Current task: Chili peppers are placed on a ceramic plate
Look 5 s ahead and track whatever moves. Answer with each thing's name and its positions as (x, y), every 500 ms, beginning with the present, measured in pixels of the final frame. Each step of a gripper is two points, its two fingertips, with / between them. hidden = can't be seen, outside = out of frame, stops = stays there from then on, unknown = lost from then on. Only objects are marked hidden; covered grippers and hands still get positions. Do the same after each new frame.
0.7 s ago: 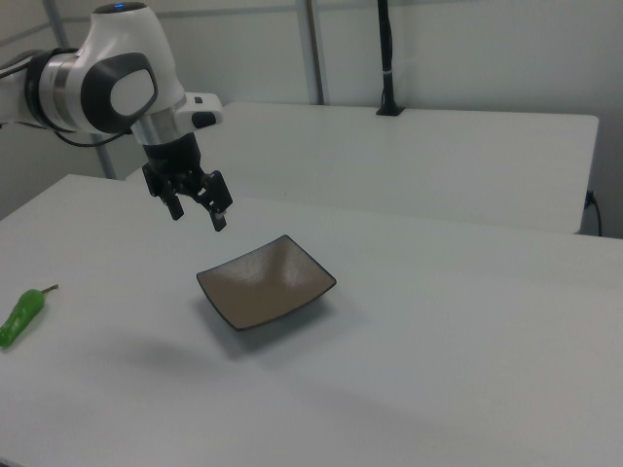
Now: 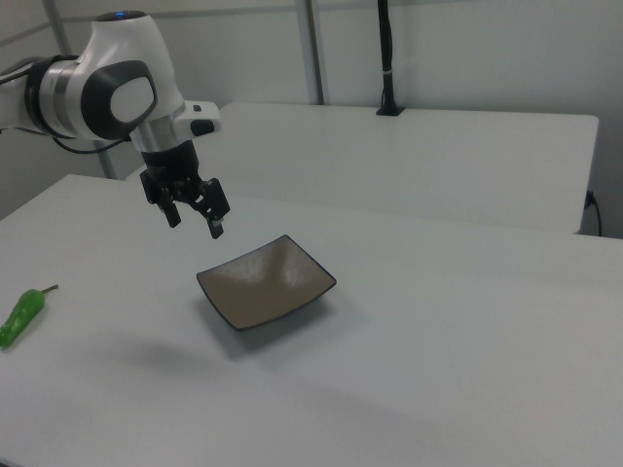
green chili pepper: (22, 315) (22, 315) (22, 315) (22, 315) (22, 315) (22, 315) (28, 312) (48, 300) (69, 287) (128, 275) (202, 262)
gripper: (217, 236)/(178, 226) (208, 252)/(169, 243) (163, 256)/(123, 250) (87, 259)/(44, 253) (48, 278)/(8, 270) (40, 303)/outside (33, 316)/(4, 312) (30, 312)/(14, 310) (62, 293)/(46, 294) (165, 245)/(149, 249) (233, 243)/(216, 248)

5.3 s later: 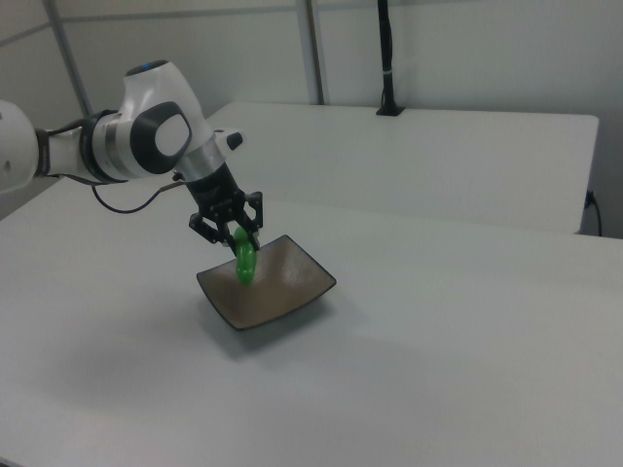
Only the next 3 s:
green chili pepper: (245, 255) (254, 275) (261, 292) stops
gripper: (257, 249)/(239, 255) (274, 245)/(231, 260) (275, 243)/(231, 255) (246, 241)/(198, 243) (199, 225)/(147, 218) (184, 225)/(135, 216) (198, 237)/(152, 232)

